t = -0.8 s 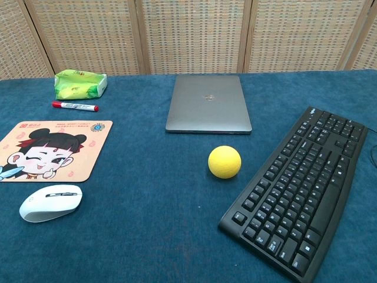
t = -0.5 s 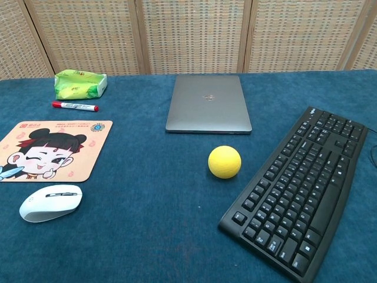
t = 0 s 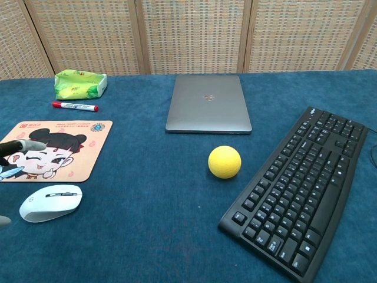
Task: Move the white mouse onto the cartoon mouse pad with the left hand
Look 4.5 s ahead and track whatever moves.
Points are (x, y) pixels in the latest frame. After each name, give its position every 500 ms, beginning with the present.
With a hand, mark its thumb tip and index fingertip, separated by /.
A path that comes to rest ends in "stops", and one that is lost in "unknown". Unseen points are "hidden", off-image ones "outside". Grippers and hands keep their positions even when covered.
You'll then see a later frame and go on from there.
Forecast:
white computer mouse: (51, 203) (51, 203) (48, 203) (41, 173) (19, 142) (27, 139) (31, 144) (37, 145) stops
left robot hand: (9, 221)/(45, 146) (48, 223)/(74, 164) (55, 220)/(69, 181) (50, 185)/(58, 154) (34, 144)/(28, 127) (42, 138)/(31, 126) (47, 143)/(34, 132) (53, 143)/(36, 132) (41, 91)/(18, 56) outside

